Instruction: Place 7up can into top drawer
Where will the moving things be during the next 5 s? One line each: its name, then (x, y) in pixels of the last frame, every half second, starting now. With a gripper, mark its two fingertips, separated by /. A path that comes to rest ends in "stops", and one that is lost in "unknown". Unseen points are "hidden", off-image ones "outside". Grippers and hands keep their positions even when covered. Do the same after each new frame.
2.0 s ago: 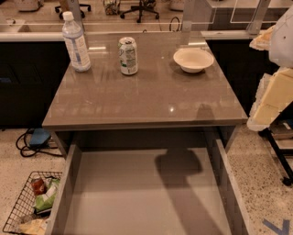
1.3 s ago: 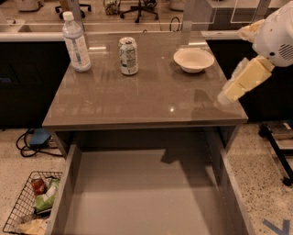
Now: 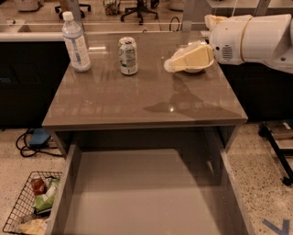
robot gripper: (167, 67)/(207, 19) (153, 63)/(192, 22) (131, 61)/(172, 29) (116, 61)/(157, 35) (112, 62)/(153, 36) (110, 61)/(149, 38) (110, 60)/(146, 38) (111, 56)/(139, 39) (114, 53)/(131, 41) (114, 52)/(129, 42) (114, 50)/(129, 40)

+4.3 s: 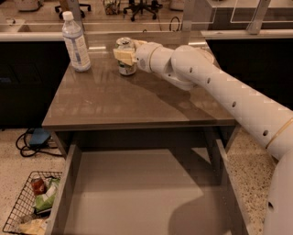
silver and green 7up can: (126, 56) (125, 56) (126, 53) (129, 48) (134, 49) (137, 64) (140, 88) (149, 117) (162, 137) (170, 149) (167, 153)
robot gripper: (115, 52)/(129, 42) (114, 51)/(129, 41) (114, 49)/(130, 38) (117, 43)/(133, 31) (120, 44)/(138, 30) (120, 60)/(140, 43) (124, 86)/(144, 67) (133, 118)/(154, 96) (147, 139)/(168, 117) (157, 151)/(178, 129) (154, 155)/(174, 134)

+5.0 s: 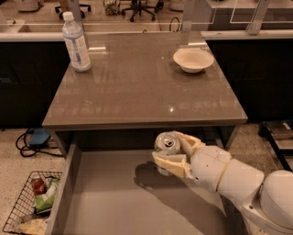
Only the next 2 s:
silver and green 7up can: (167, 153) (161, 163) (154, 171) (150, 173) (149, 175)
robot gripper: (154, 155)/(174, 134) (149, 164)/(168, 145) (143, 173)/(160, 153) (140, 176)/(156, 156) (139, 177)/(155, 157)

